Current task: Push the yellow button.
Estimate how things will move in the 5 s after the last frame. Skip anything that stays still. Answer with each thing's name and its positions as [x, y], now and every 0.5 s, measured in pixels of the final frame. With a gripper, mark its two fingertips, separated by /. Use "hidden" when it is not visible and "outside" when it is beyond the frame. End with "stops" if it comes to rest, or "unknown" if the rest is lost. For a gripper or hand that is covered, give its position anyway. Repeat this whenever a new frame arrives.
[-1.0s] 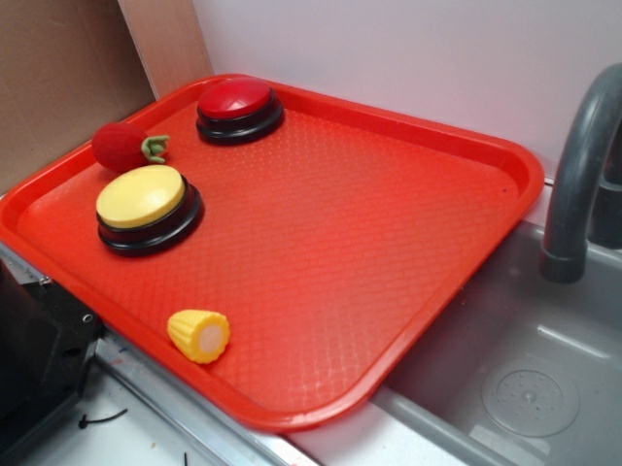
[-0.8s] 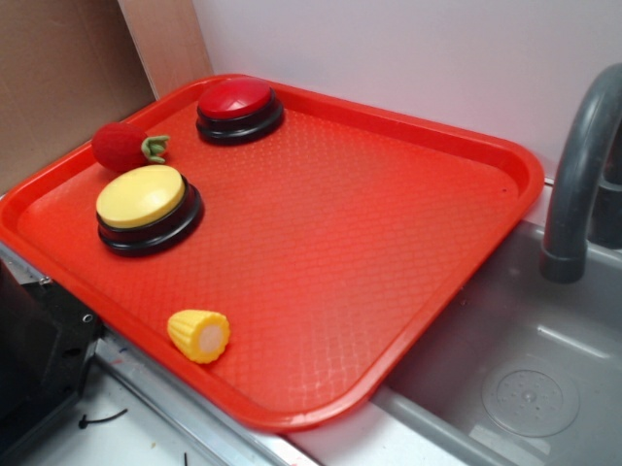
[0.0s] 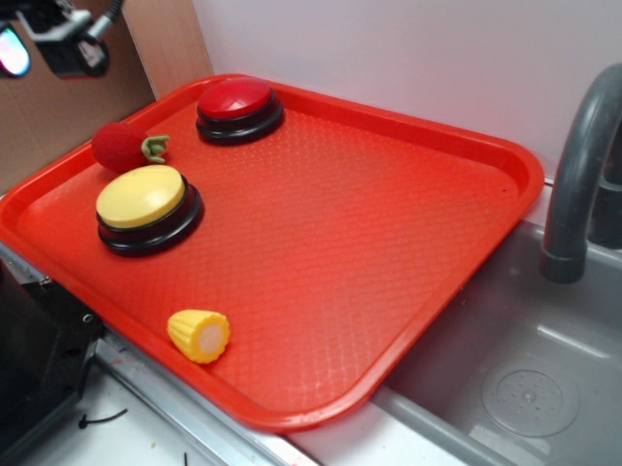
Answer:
robot's right gripper: [32, 67]/[94, 67] [105, 151]/[166, 155] [118, 183]/[180, 191] [97, 149]/[161, 159] [99, 148]/[162, 158] [135, 177]/[196, 187] [117, 172]/[178, 186] [80, 135]/[144, 147] [60, 114]/[125, 124] [71, 91]/[137, 101] [75, 83]/[140, 92]

